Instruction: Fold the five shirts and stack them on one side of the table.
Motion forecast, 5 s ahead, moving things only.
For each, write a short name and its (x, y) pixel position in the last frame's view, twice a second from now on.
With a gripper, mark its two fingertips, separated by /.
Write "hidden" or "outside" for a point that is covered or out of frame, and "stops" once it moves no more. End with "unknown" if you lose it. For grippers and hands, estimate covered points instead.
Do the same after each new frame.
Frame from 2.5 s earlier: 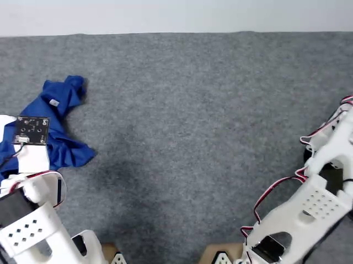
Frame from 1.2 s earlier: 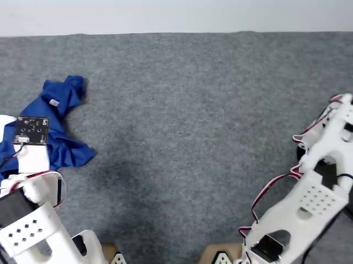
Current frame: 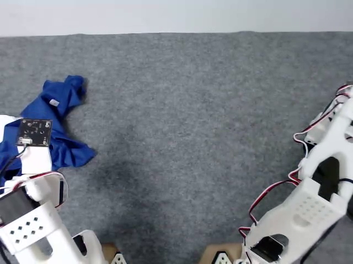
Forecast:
blue printed T-shirt: (44, 137) (44, 137) (44, 137) (44, 137) (44, 137) (44, 137) (44, 136) (43, 132) (138, 102) (160, 128) (145, 148)
left gripper: (39, 180)/(46, 180) (37, 179)/(46, 179) (36, 177)/(45, 178) (34, 176)/(44, 177) (21, 155)/(41, 162) (15, 141)/(41, 156) (32, 132)/(54, 145) (65, 109)/(72, 112) (135, 59)/(142, 62) (130, 110)/(136, 114) (73, 165)/(78, 169)
right gripper: (314, 158)/(334, 148) (307, 162)/(324, 155) (300, 165)/(314, 162) (292, 168)/(304, 169) (295, 186)/(304, 188) (295, 187)/(304, 189) (294, 188)/(303, 190) (294, 188)/(303, 190) (294, 188)/(303, 190) (296, 186)/(305, 188) (261, 179)/(272, 177)

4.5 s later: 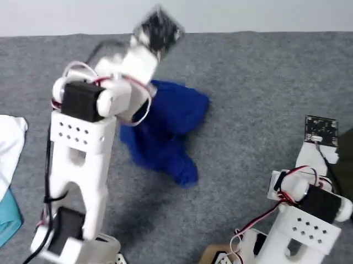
blue printed T-shirt: (160, 128) (145, 148) (141, 152) (139, 154) (139, 154) (139, 154) (139, 153) (137, 146) (139, 118) (130, 92) (42, 130)
left gripper: (130, 110)/(136, 114) (73, 165)/(78, 169) (72, 177)/(78, 181) (71, 188)/(77, 191) (71, 193)/(77, 195) (71, 193)/(77, 195) (70, 191)/(77, 194) (68, 171)/(75, 173) (53, 103)/(64, 104) (20, 56)/(38, 60) (13, 56)/(29, 63)
right gripper: (296, 186)/(305, 188) (261, 179)/(272, 177) (227, 149)/(241, 141) (197, 126)/(212, 112) (185, 130)/(194, 109) (176, 123)/(181, 106) (176, 110)/(179, 103) (187, 85)/(191, 78) (232, 50)/(239, 44) (287, 42)/(298, 37) (331, 81)/(342, 75)

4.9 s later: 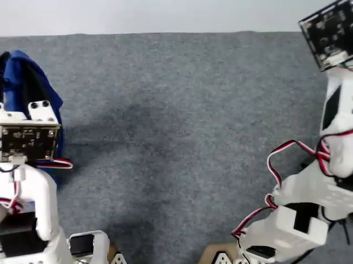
blue printed T-shirt: (30, 127) (94, 128) (137, 111) (143, 108) (137, 116) (126, 125) (122, 127) (120, 126) (119, 125) (122, 123) (127, 120)
left gripper: (7, 53)/(23, 61) (61, 44)/(75, 52) (111, 26)/(124, 34) (115, 29)/(130, 35) (96, 38)/(109, 43) (74, 62)/(87, 64) (70, 74)/(82, 75) (66, 78)/(78, 79) (63, 82)/(74, 82) (70, 73)/(82, 73) (77, 64)/(91, 64)
right gripper: (331, 82)/(342, 77) (324, 94)/(336, 87) (292, 118)/(309, 112) (255, 117)/(276, 114) (212, 137)/(233, 127) (175, 162)/(192, 145) (162, 170)/(175, 154) (156, 170)/(165, 159) (150, 170)/(156, 164) (157, 141)/(164, 135) (165, 110)/(173, 105)

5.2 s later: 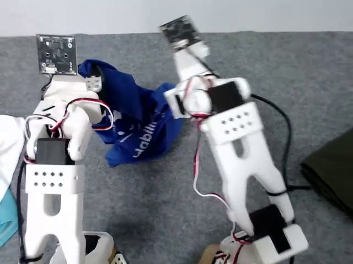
blue printed T-shirt: (132, 117) (146, 87) (160, 70) (160, 80) (179, 103) (181, 127) (184, 146) (186, 148) (182, 136) (181, 135) (182, 131)
left gripper: (82, 66)/(95, 66) (65, 32)/(81, 30) (50, 8)/(70, 2) (29, 36)/(56, 22) (42, 74)/(65, 65) (41, 104)/(64, 97) (54, 120)/(76, 116) (82, 109)/(100, 107) (101, 87)/(114, 86) (104, 88)/(116, 86) (115, 73)/(127, 71)
right gripper: (176, 95)/(186, 90) (223, 59)/(236, 57) (259, 37)/(275, 36) (289, 40)/(308, 40) (335, 58)/(352, 59) (331, 86)/(350, 85) (319, 98)/(339, 96) (297, 91)/(313, 90) (274, 88)/(286, 89) (265, 82)/(275, 84) (260, 73)/(270, 73)

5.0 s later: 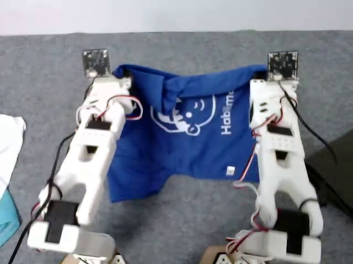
blue printed T-shirt: (182, 131) (183, 137) (183, 143) (184, 147) (185, 148) (185, 150) (185, 151) (185, 151) (185, 152) (184, 152) (181, 152)
left gripper: (115, 73)/(127, 71) (119, 98)/(130, 100) (116, 115)/(124, 119) (115, 132)/(122, 137) (116, 138)/(122, 143) (117, 142)/(124, 147) (118, 144)/(124, 150) (117, 143)/(123, 151) (117, 139)/(122, 150) (118, 136)/(124, 148) (118, 132)/(126, 144)
right gripper: (260, 73)/(270, 73) (255, 87)/(264, 87) (254, 105)/(262, 104) (260, 116)/(269, 115) (263, 127)/(270, 124) (263, 138)/(270, 134) (263, 148)/(269, 143) (258, 156)/(264, 151) (253, 160)/(260, 154) (247, 156)/(256, 148) (232, 153)/(243, 144)

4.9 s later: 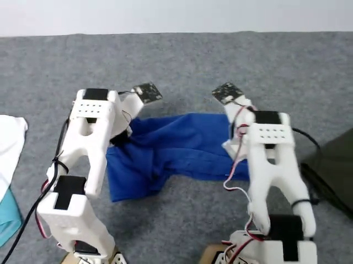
blue printed T-shirt: (182, 152) (178, 151) (175, 151) (175, 151) (175, 151) (175, 151) (175, 151) (173, 150) (170, 148) (168, 146) (167, 145)
left gripper: (119, 133)/(126, 145) (116, 127)/(125, 141) (113, 118)/(126, 127) (106, 119)/(119, 126) (99, 119)/(112, 126) (96, 114)/(106, 120) (92, 110)/(100, 114) (94, 108)/(101, 112) (99, 107)/(106, 111) (104, 107)/(111, 111) (76, 83)/(84, 85)
right gripper: (235, 153)/(245, 144) (221, 154)/(232, 145) (216, 154)/(227, 145) (220, 148)/(232, 141) (224, 143)/(236, 136) (230, 143)/(242, 137) (237, 143)/(249, 137) (237, 143)/(249, 138) (233, 144)/(245, 138) (229, 145)/(241, 139) (216, 143)/(228, 135)

